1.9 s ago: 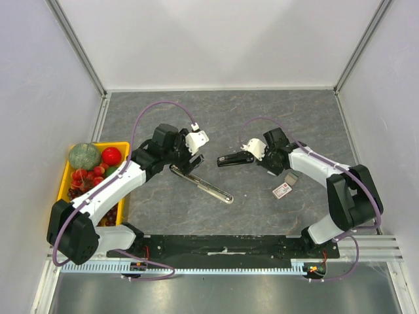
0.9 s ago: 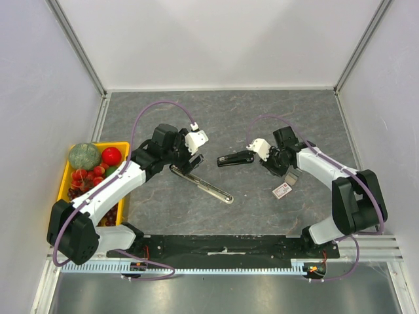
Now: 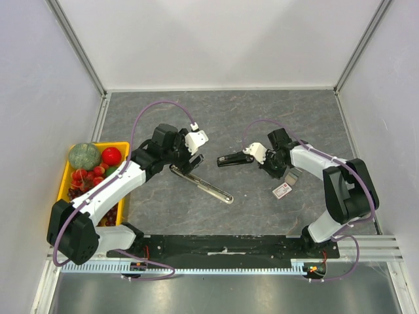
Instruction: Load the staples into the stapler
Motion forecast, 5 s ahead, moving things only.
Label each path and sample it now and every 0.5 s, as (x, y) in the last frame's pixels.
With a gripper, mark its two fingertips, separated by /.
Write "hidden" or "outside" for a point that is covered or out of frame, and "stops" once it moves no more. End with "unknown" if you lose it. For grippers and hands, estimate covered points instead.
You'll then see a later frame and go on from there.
robot's left gripper: (188, 148)/(198, 164) (202, 153)/(207, 171) (222, 156)/(223, 174) (222, 161)/(223, 179) (224, 161)/(224, 179) (224, 161)/(224, 180) (224, 162)/(224, 180) (228, 160)/(228, 178) (239, 157)/(238, 174) (245, 154)/(242, 170) (252, 157)/(249, 170)
robot's right gripper: (272, 176)/(272, 176) (267, 171)/(267, 171) (262, 169)/(262, 169) (273, 168)/(275, 164) (274, 173)/(277, 169) (275, 173)/(276, 171) (273, 173)/(273, 172) (270, 163)/(270, 162) (258, 166)/(259, 166) (255, 173)/(255, 172) (254, 175)/(254, 174)

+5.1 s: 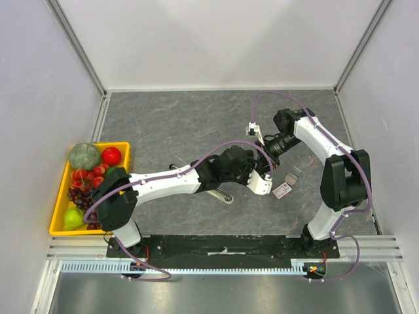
robot's left gripper: (253, 159)/(250, 171) (252, 166)/(250, 171) (251, 168)/(250, 170) (248, 174)/(248, 176) (242, 174)/(243, 175) (248, 181)/(249, 182) stops
robot's right gripper: (254, 175)/(254, 175) (254, 175)/(254, 174) (255, 172)/(255, 171) (265, 165)/(266, 160) (285, 178)/(289, 165) (276, 172)/(277, 155) (258, 177)/(257, 164) (254, 178)/(252, 169) (254, 177)/(253, 171) stops

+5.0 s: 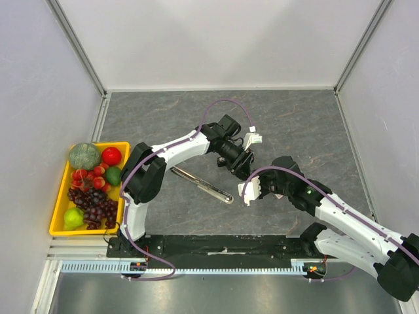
robot's left gripper: (248, 179)/(251, 183) (217, 138)/(225, 145) (160, 138)/(176, 147) (146, 135)/(165, 145) (139, 133)/(159, 141) (139, 133)/(159, 141) (140, 133)/(160, 142) (141, 134)/(160, 142) stops
robot's right gripper: (252, 174)/(252, 172) (253, 178)/(253, 176) (228, 172)/(228, 170) (221, 190)/(221, 188) (223, 195)/(223, 193) (225, 194)/(225, 192) (226, 191)/(227, 189) (228, 194)/(229, 192) (230, 189)/(231, 187) (232, 184)/(232, 182) (227, 181)/(227, 180)

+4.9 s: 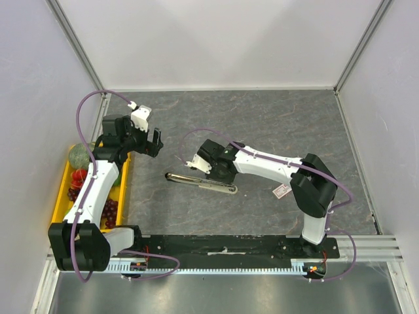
robot's right gripper: (228, 181)/(229, 179) (233, 184)/(234, 182) stops

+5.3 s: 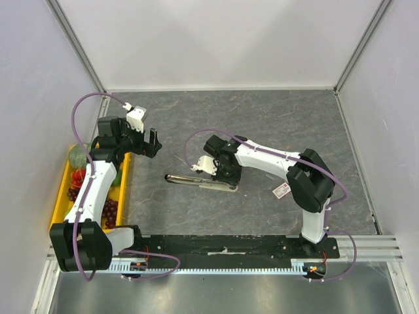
strip of staples: (270, 177) (270, 177) (270, 177) (270, 177) (270, 177) (270, 177) (270, 177) (270, 177) (270, 177) (270, 177) (254, 159)
robot's left gripper: (142, 138)/(161, 145) (143, 138)/(161, 145) (142, 138)/(161, 145) (142, 138)/(160, 145) (142, 138)/(161, 145) (145, 138)/(162, 145) (146, 138)/(163, 145) (146, 139)/(164, 146) (146, 140)/(164, 147) (149, 140)/(165, 147) (198, 142)/(205, 164)
robot's right gripper: (234, 185)/(234, 183) (233, 184)/(233, 182) (232, 186)/(233, 181) (232, 186)/(233, 179) (236, 172)/(238, 163) (289, 168)/(293, 162) (277, 175)/(280, 169) (271, 178)/(274, 172) (268, 178)/(272, 171) (269, 176)/(269, 176) (256, 159)/(256, 158)

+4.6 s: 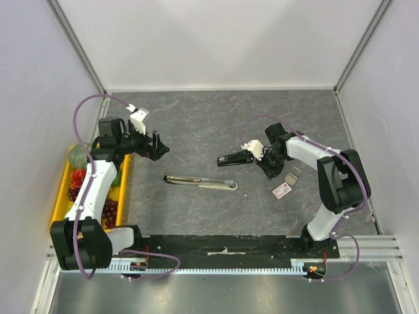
strip of staples: (270, 177) (250, 154) hidden hidden hidden hidden hidden hidden hidden hidden hidden
robot's left gripper: (154, 140)/(169, 149) (204, 139)/(209, 162) (225, 137)/(225, 161) (231, 146)/(228, 168) (232, 159)/(228, 174) (233, 163)/(232, 166) (232, 167)/(231, 168) (226, 176)/(226, 177) (234, 169)/(234, 169) (240, 174)/(240, 174) (240, 174)/(240, 174)
robot's right gripper: (269, 177)/(269, 177) (250, 153)/(251, 152) (234, 165)/(233, 164) (232, 166)/(232, 165) (233, 165)/(233, 165) (234, 166)/(234, 165) (234, 167)/(234, 164) (271, 153)/(272, 148) (277, 168)/(277, 154) (249, 173)/(247, 161) (244, 171)/(242, 164)

